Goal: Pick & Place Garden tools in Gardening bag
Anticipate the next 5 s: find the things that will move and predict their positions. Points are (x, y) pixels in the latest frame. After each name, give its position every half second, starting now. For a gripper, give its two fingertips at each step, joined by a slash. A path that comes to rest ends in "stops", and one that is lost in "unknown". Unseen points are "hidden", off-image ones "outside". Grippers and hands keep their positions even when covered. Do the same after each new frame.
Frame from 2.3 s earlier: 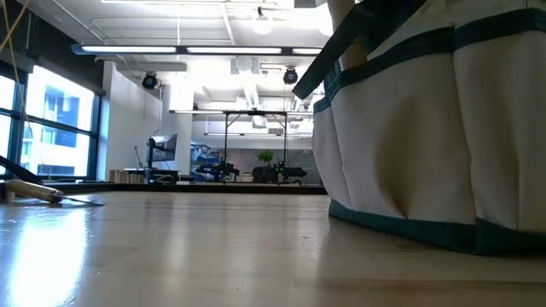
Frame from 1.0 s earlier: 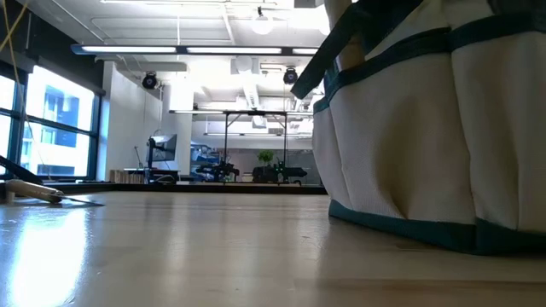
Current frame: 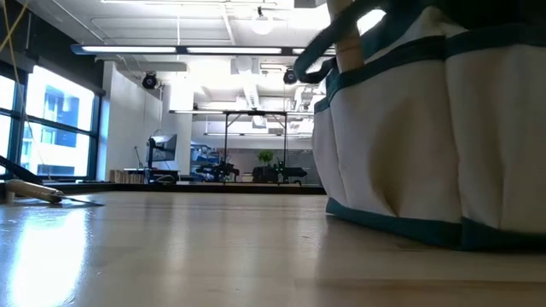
canvas gardening bag with green trim: (448, 121) (454, 120) (463, 119) (472, 119) (470, 120) (467, 122) (460, 123) (452, 125) stops
garden tool with wooden handle: (355, 80) (360, 77) (376, 72) (398, 69) (391, 72) (383, 75) (372, 79) (359, 84) stops

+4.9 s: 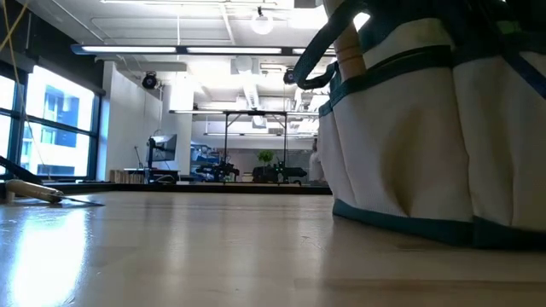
canvas gardening bag with green trim: (450, 125) (450, 125) (430, 126) (380, 132) (342, 139) (330, 143) stops
garden tool with wooden handle: (357, 85) (357, 85) (351, 87) (343, 95) (349, 103) (358, 110) stops
robot's left gripper: outside (226, 36)/(208, 30) (213, 37)/(193, 26) (204, 37)/(182, 21) (191, 28)/(162, 10) (155, 14)/outside outside outside (77, 110)/(24, 119) outside (27, 160)/outside
robot's right gripper: outside outside outside (512, 92)/(478, 131) (402, 111)/(408, 126) (386, 121)/(399, 130) (408, 92)/(414, 108) outside outside outside outside

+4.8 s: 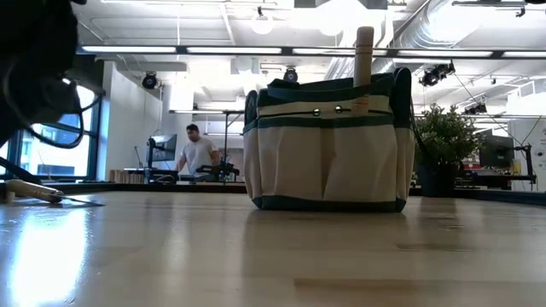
robot's left gripper: outside (29, 158)/outside (11, 171)/outside (13, 172)/outside (16, 168)/outside (23, 167)/outside (22, 170)/outside (27, 171)/(5, 174) (30, 171)/(8, 174) (31, 174)/(13, 179) (18, 183)/outside

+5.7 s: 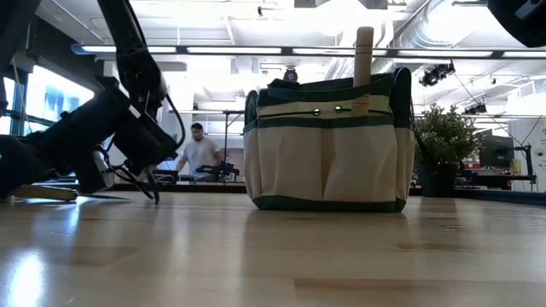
metal trowel with wooden handle: (67, 194) (72, 190) (104, 125) hidden hidden hidden hidden hidden hidden hidden hidden
robot's left gripper: outside (9, 196)/(3, 199) (55, 139)/(52, 142) (169, 84)/(169, 81) outside outside outside outside outside outside outside

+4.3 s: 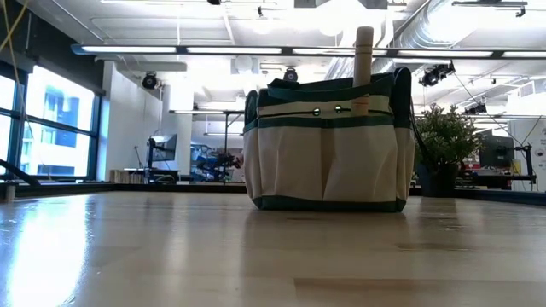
metal trowel with wooden handle: hidden hidden hidden hidden hidden (435, 13) (416, 15) (383, 14) (351, 10) (331, 7) (333, 9)
robot's left gripper: outside outside outside outside (261, 28)/(271, 22) (247, 27)/(246, 23) outside outside outside outside outside

